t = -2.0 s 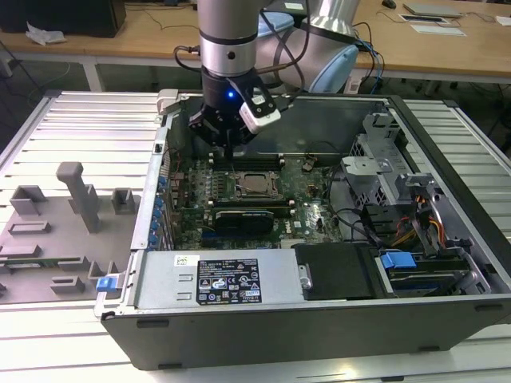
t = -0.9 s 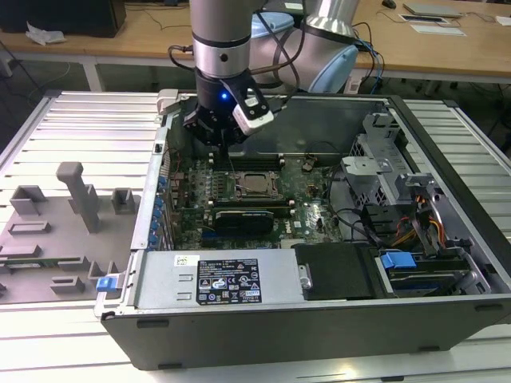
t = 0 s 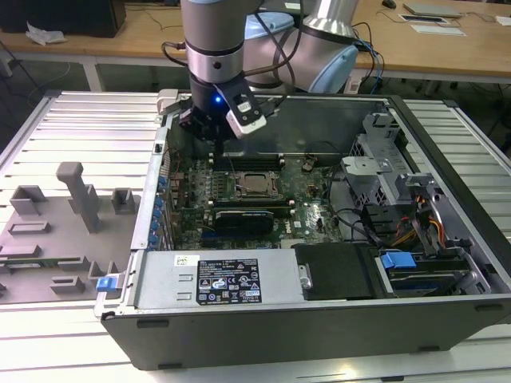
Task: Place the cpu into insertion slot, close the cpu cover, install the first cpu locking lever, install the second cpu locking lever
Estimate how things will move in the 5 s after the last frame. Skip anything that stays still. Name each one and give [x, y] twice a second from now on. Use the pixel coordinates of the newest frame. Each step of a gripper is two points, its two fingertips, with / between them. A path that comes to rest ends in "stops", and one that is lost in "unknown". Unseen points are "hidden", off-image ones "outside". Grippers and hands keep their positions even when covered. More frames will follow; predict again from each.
first metal CPU locking lever: [232, 164] [232, 164] [232, 164] [235, 163] [239, 163] [244, 164] [249, 165] stops
gripper: [222, 153]/[222, 153] [222, 152]/[221, 152] [225, 153]/[225, 153] [233, 153]/[232, 153] [240, 154]/[240, 154] [246, 155]/[246, 155] [247, 155]/[247, 155] [252, 155]/[252, 155] [256, 155]/[256, 155] [259, 155]/[259, 155] [261, 156]/[261, 156]

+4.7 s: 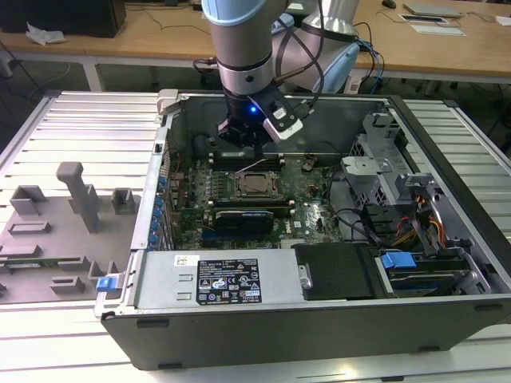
gripper: [260, 155]/[260, 155] [262, 157]/[261, 157] [262, 161]/[261, 161] [261, 163]/[261, 163] [260, 161]/[260, 161] [260, 163]/[260, 163] stops

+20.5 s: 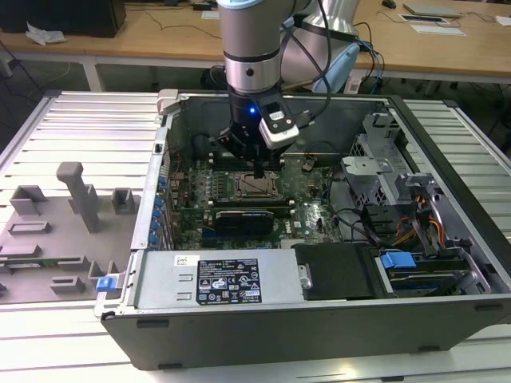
gripper: [262, 175]/[261, 175] [262, 178]/[262, 178] [263, 182]/[262, 182] [263, 185]/[263, 185] [259, 187]/[258, 187] [250, 188]/[250, 188] [250, 188]/[250, 188] [249, 188]/[249, 188] [248, 189]/[247, 189] [246, 191]/[246, 191] [245, 192]/[244, 192]

